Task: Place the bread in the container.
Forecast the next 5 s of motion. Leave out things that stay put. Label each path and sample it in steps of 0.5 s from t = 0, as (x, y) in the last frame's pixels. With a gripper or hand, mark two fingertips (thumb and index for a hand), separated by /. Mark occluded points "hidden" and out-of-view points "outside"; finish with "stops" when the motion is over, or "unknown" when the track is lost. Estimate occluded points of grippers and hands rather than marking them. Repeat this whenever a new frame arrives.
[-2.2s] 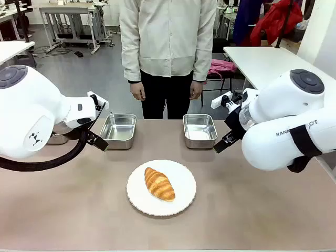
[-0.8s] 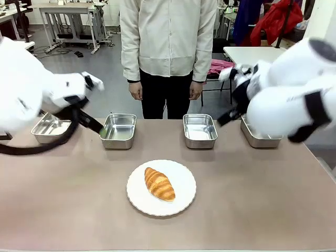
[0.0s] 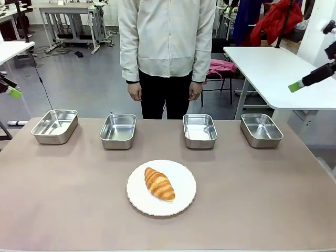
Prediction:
robot's left gripper: (20, 96)/(16, 86) (15, 94)/(11, 85) (1, 85)/outside outside stops
robot's right gripper: (300, 89)/(290, 93) (299, 90)/(289, 94) (302, 88)/(293, 92) (307, 80)/(300, 84) (310, 76)/(304, 78) stops

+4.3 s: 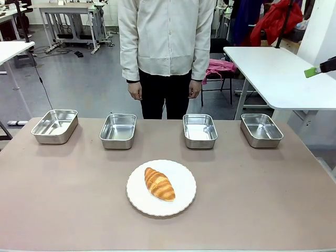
hand on the left: (141, 99)/(139, 100) (141, 99)/(139, 100) (141, 99)/(139, 101) (141, 99)/(139, 101) (141, 99)/(139, 101) (142, 99)/(140, 100) (142, 99)/(140, 100) (142, 99)/(140, 100) (142, 99)/(140, 101) (132, 103)/(126, 107) (130, 108)/(125, 113)
hand on the right: (189, 97)/(191, 99) (189, 97)/(191, 99) (189, 97)/(191, 99) (190, 98)/(191, 100) (190, 98)/(191, 100) (190, 98)/(191, 100) (190, 97)/(191, 99) (190, 97)/(191, 99) (190, 97)/(191, 99) (193, 95)/(194, 97) (199, 96)/(200, 98)

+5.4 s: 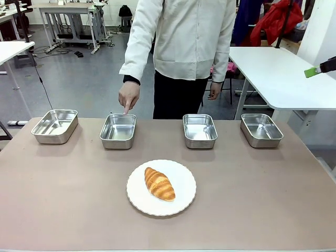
hand on the right: (209, 97)/(211, 100) (212, 101)/(212, 103) (211, 99)/(212, 101) (201, 98)/(202, 100) (191, 96)/(192, 98) (189, 96)/(190, 98) stops
robot's left gripper: outside outside outside (45, 82)/(24, 75) (107, 135)/(80, 132) (115, 139)/(88, 138) (121, 141)/(93, 142) (148, 149)/(121, 158) (158, 159)/(134, 172) (162, 164)/(139, 178) (167, 174)/(143, 187)

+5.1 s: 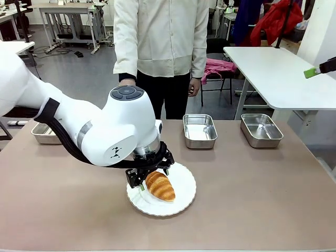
croissant: (160, 184) (160, 184) (161, 184) (163, 183) (160, 164) (137, 130) (104, 113) (108, 117) (110, 121) (114, 123) (115, 123)
robot's left gripper: (168, 175)/(145, 188) (172, 181)/(150, 193) (167, 183)/(154, 190) (167, 183)/(156, 189) (170, 169)/(160, 174) (146, 124)/(134, 127) (116, 115)/(106, 116) (119, 117)/(109, 118) (121, 123)/(112, 123) (125, 124)/(116, 125) (127, 124)/(115, 124)

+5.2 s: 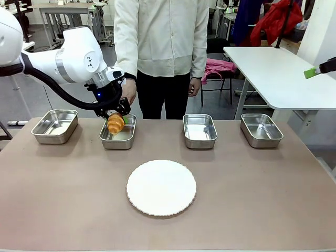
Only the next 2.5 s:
croissant: (116, 123) (119, 128) (121, 131) stops
hand on the left: (130, 106)/(126, 114) (130, 106)/(126, 114) (131, 104)/(128, 112) (135, 102)/(132, 107) (139, 99)/(137, 102) (142, 97)/(140, 99)
hand on the right: (189, 94)/(190, 96) (189, 94)/(190, 96) (188, 95)/(189, 97) (186, 97)/(187, 99) (184, 99)/(185, 102) (183, 101)/(184, 103)
robot's left gripper: (128, 123)/(113, 124) (130, 122)/(111, 123) (130, 122)/(111, 123) (128, 116)/(109, 117) (107, 127)/(86, 125) (96, 143)/(75, 142)

